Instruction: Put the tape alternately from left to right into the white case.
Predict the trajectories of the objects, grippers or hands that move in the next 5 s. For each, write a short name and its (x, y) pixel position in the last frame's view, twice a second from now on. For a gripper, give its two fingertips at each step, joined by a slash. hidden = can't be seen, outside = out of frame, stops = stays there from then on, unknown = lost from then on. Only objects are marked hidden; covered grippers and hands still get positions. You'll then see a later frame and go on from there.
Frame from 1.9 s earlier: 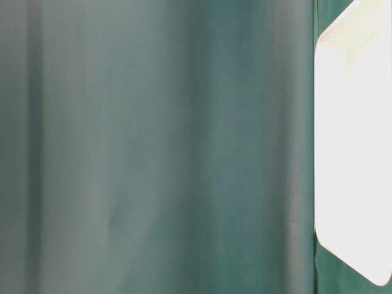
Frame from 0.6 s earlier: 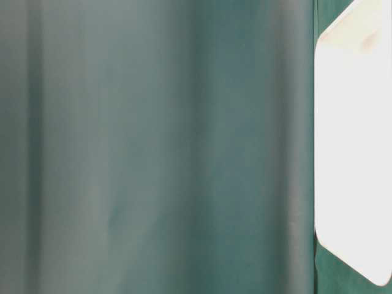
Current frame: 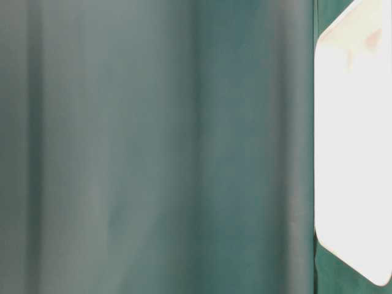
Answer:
left gripper: outside (241, 277)/(246, 282) (265, 270)/(274, 284) (288, 263)/(301, 286) (290, 264)/(303, 287) (290, 264)/(303, 287) (290, 264)/(303, 287) (290, 264)/(303, 287) (299, 264)/(315, 286) (301, 248)/(317, 267) (301, 248)/(317, 267)
right gripper: outside (216, 10)/(223, 4) (256, 27)/(273, 11) (296, 43)/(323, 18) (298, 43)/(325, 18) (303, 35)/(331, 9) outside outside outside outside outside

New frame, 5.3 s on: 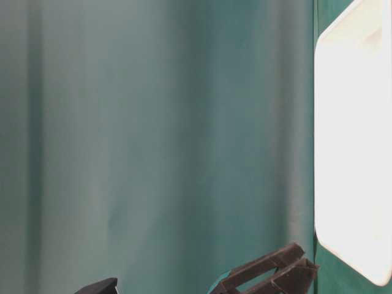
black tape roll: hidden hidden hidden hidden hidden hidden hidden (320, 23) (318, 92) (313, 117) (343, 126)
left gripper: (301, 248)/(317, 267) (301, 248)/(317, 267) (303, 250)/(320, 270) (305, 252)/(323, 271) stops
right gripper: outside outside outside outside outside outside outside outside (312, 94)/(338, 92) (308, 120)/(333, 121) (308, 128)/(335, 130)

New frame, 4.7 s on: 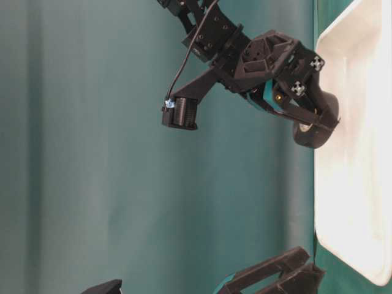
black tape roll: (316, 120) (357, 129) stops
left gripper: (306, 252)/(323, 271) (306, 252)/(324, 271) (308, 253)/(326, 273) (312, 256)/(330, 277) (313, 257)/(332, 278) (313, 257)/(332, 278) (322, 266)/(341, 288) outside outside outside outside
right gripper: (311, 124)/(334, 125) (307, 130)/(336, 133) (306, 129)/(335, 130) (302, 119)/(334, 113) (317, 89)/(361, 61) (326, 66)/(373, 26) (327, 58)/(376, 15) stops

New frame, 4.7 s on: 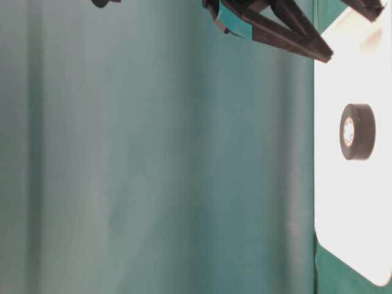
blue tape roll: hidden hidden hidden hidden (383, 232) (359, 223) (324, 209) (327, 196) (339, 189) (354, 186) (355, 186)
left gripper: outside outside outside outside (369, 224)/(377, 230) (346, 217)/(353, 222) (315, 205)/(320, 208) (313, 194)/(319, 196) (308, 196)/(317, 196) (303, 209)/(315, 208) (291, 219)/(320, 226)
right gripper: (330, 58)/(378, 16) (330, 58)/(378, 16) (330, 58)/(378, 16) (330, 58)/(378, 16) (333, 58)/(382, 15) (338, 58)/(387, 15) (341, 58)/(390, 16) stops

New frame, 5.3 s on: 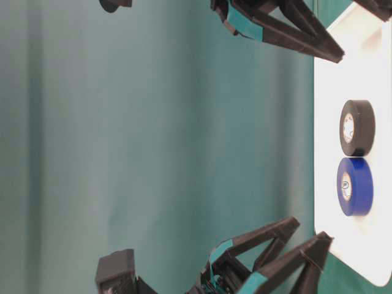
left gripper: (296, 222)/(331, 238) (334, 241)/(371, 271) (356, 260)/(390, 290) (358, 260)/(391, 291) (364, 261)/(391, 293) (369, 262)/(391, 293) stops
right gripper: (341, 58)/(390, 16) (344, 57)/(391, 15) (359, 52)/(391, 8) (365, 54)/(391, 10) (379, 77)/(391, 42) (391, 100)/(391, 74) outside outside outside (391, 118)/(391, 105) (357, 128)/(373, 117)

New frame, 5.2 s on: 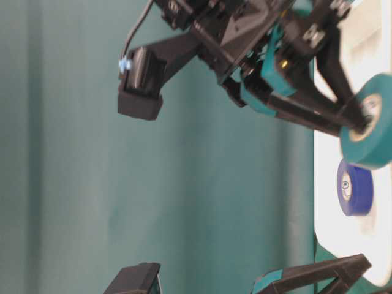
teal tape roll: (375, 121) (347, 124) (346, 127) (379, 127) stops
left gripper: (368, 260)/(391, 293) (368, 260)/(391, 293) (368, 260)/(391, 293) (368, 260)/(391, 293) (369, 260)/(391, 293) (369, 260)/(391, 293) (369, 261)/(391, 293) (369, 261)/(391, 293) (386, 278)/(391, 293) outside outside
right gripper: (343, 132)/(364, 122) (320, 127)/(336, 124) (319, 129)/(336, 127) (319, 126)/(344, 126) (314, 130)/(340, 128) (317, 126)/(348, 118) (331, 115)/(366, 100) (345, 104)/(384, 83) (350, 100)/(390, 77) stops

